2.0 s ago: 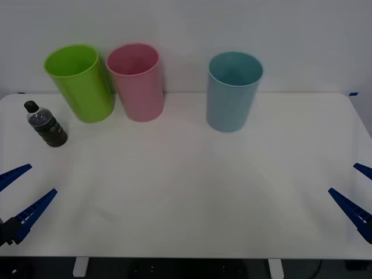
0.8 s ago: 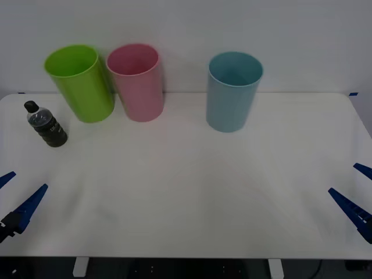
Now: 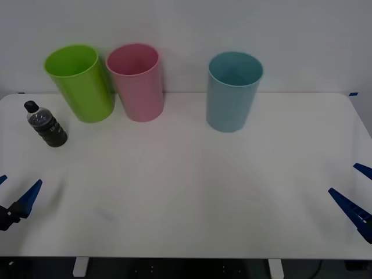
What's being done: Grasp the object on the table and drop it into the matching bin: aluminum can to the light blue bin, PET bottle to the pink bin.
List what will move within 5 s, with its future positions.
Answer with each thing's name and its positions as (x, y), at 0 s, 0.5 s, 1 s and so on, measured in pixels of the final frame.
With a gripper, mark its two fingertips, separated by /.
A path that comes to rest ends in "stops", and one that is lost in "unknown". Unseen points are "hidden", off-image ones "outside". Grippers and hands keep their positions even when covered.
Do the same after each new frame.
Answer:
robot's left gripper: (38, 181)/(5, 178) (44, 164)/(14, 165) (50, 150)/(20, 153) (56, 138)/(25, 141) (59, 128)/(28, 132) (60, 121)/(28, 126) (61, 120)/(30, 124) (50, 122)/(42, 123) (53, 124)/(47, 125) (53, 125)/(48, 125) (52, 118)/(47, 118)

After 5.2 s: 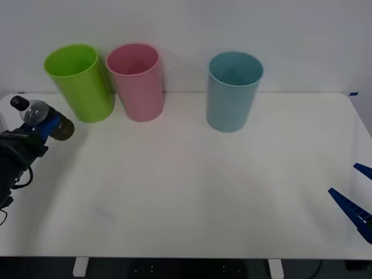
PET bottle with black label: (45, 119) (41, 91) (46, 61) (71, 36) (97, 25) (113, 20) (124, 17) hidden hidden hidden hidden
robot's left gripper: (50, 115)/(44, 114) (43, 90)/(38, 90) (51, 50)/(46, 51) (79, 27)/(73, 27) (107, 17)/(101, 15) (126, 13)/(120, 11) (130, 12)/(118, 9) (137, 16)/(106, 11) (114, 33)/(86, 29) (86, 59)/(59, 54) (57, 95)/(29, 83)

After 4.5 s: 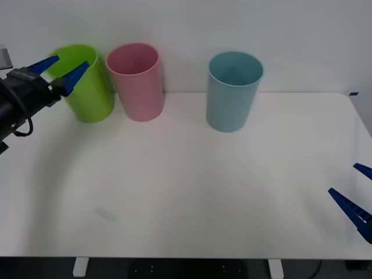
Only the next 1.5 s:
robot's left gripper: (84, 62)/(57, 56) (55, 97)/(26, 85) (26, 132)/outside (9, 165)/outside

